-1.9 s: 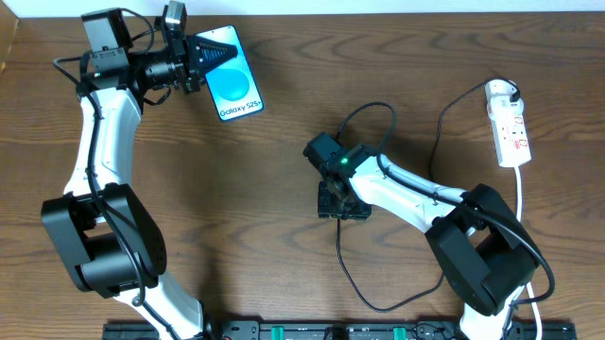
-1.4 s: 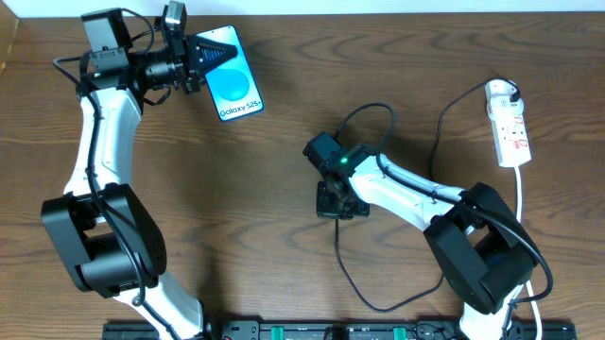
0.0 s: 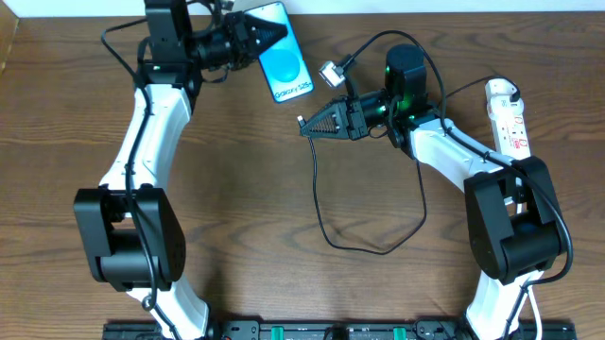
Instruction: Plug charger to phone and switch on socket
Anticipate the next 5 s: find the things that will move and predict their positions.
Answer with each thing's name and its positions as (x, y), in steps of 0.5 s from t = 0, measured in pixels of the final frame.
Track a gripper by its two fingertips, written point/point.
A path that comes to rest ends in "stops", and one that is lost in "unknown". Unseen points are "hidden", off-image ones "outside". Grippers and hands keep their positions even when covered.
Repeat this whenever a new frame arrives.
Galaxy phone with blue screen: (279, 52) (283, 35) (284, 33) (293, 38) (297, 40) (298, 41) (300, 43) (301, 45) (302, 49) (282, 51) (275, 53)
black charging cable: (396, 172) (396, 167) (393, 158) (393, 158) (392, 158) (392, 158) (392, 158) (392, 159) (392, 162) (382, 162) (376, 162)
robot's left gripper: (284, 29)/(285, 29) (283, 7)/(284, 6) (284, 7)/(284, 7) (290, 10)/(290, 10) (300, 13)/(300, 13) (304, 15)/(304, 14) (305, 17)/(306, 17) (308, 19)/(308, 19) (309, 21)/(309, 21) (294, 26)/(294, 26) (278, 29)/(278, 29)
robot's right gripper: (303, 131)/(303, 131) (306, 121)/(306, 121) (314, 102)/(314, 102) (314, 102)/(314, 102) (314, 102)/(314, 102) (314, 104)/(314, 104) (315, 106)/(315, 106) (314, 106)/(314, 106) (314, 106)/(314, 106) (322, 111)/(313, 101) (339, 90)/(345, 108)

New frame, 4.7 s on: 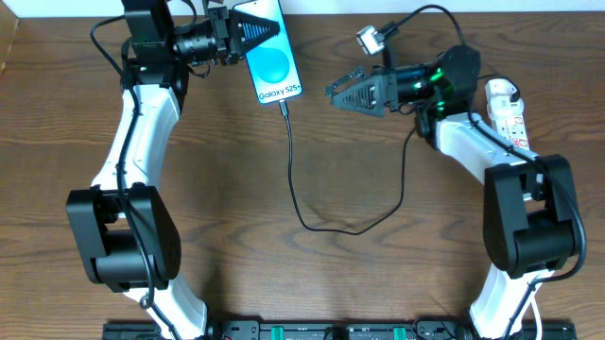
Galaxy phone with blue screen: (268, 51) (280, 55) (298, 85) (323, 135) (340, 149) (351, 157) (351, 157) (350, 161) (345, 165) stops
black charging cable: (374, 161) (378, 164) (387, 174) (403, 192) (414, 198) (423, 200) stops
robot's left gripper: (278, 28)/(278, 27) (279, 30)/(279, 29) (314, 65)/(315, 64) (330, 116)/(331, 116) (353, 134)/(355, 134) (355, 143)/(356, 143) (354, 144)/(355, 143) (353, 147)/(355, 146) (349, 152)/(350, 151) (342, 154)/(360, 148) (326, 154)/(357, 146)
robot's right gripper: (335, 101)/(328, 92) (344, 112)/(361, 132) (422, 100)/(450, 120) (439, 89)/(474, 107) stops

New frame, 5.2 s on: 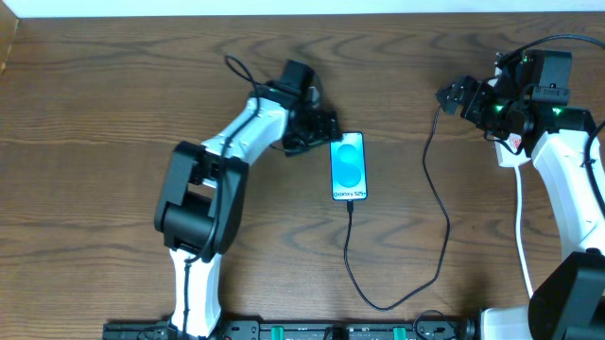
robot's left gripper: (309, 148)/(341, 139) (214, 154)/(248, 142) (176, 128)/(225, 116) stops
robot's right gripper: (439, 93)/(475, 112) (442, 92)/(478, 111) (443, 93)/(480, 111) (441, 98)/(478, 114) (463, 76)/(512, 82) (548, 65)/(603, 72) (503, 106)/(539, 110) (497, 110)/(531, 114) (493, 106)/(527, 110) (486, 115)/(518, 119) (485, 116)/(517, 121)

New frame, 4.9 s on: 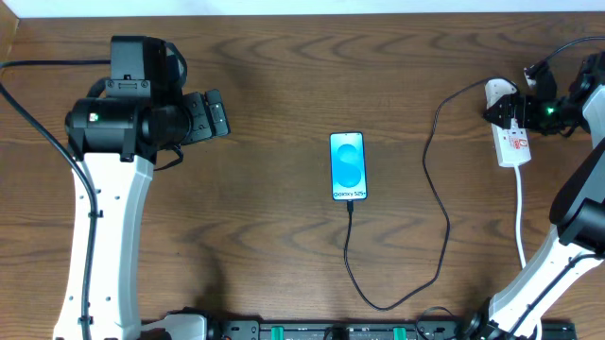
robot's left gripper: (173, 128)/(223, 115) (173, 128)/(223, 115) (173, 128)/(223, 115) (173, 128)/(223, 115) (172, 128)/(223, 115) (177, 152)/(227, 143) (177, 170)/(225, 167) (165, 185)/(212, 179) (170, 197)/(214, 189) stops
robot's right gripper: (486, 116)/(517, 120) (500, 127)/(537, 139) (553, 73)/outside (556, 70)/outside stops

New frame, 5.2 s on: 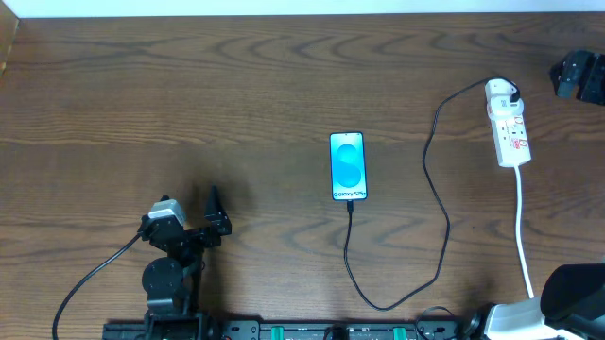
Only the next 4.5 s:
robot's right gripper: (556, 70)/outside (558, 71)/outside (569, 69)/outside (470, 116)/(528, 107) (446, 178)/(498, 169) (452, 192)/(506, 186) (456, 190)/(512, 186) stops

